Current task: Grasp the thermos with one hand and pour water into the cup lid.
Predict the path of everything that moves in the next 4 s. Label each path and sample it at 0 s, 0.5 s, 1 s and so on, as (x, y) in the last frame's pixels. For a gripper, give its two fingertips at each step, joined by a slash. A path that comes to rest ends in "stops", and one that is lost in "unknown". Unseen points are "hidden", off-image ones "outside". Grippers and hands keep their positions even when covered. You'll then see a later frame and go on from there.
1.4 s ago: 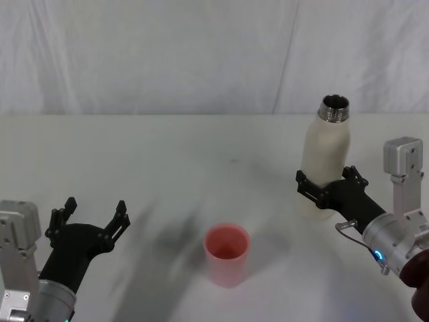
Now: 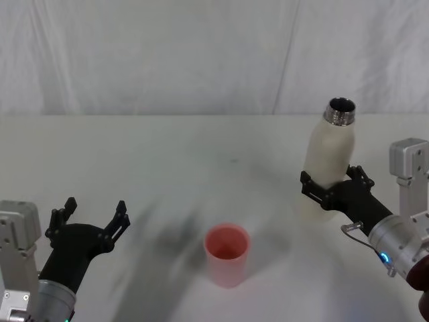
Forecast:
robot's right gripper: (303, 170)/(339, 161) (306, 175)/(342, 165) (302, 179)/(339, 168) (304, 183)/(341, 171) (312, 187)/(350, 176) (333, 180)/(373, 171) (319, 178)/(361, 168) (314, 189)/(357, 177) (312, 194)/(354, 181)

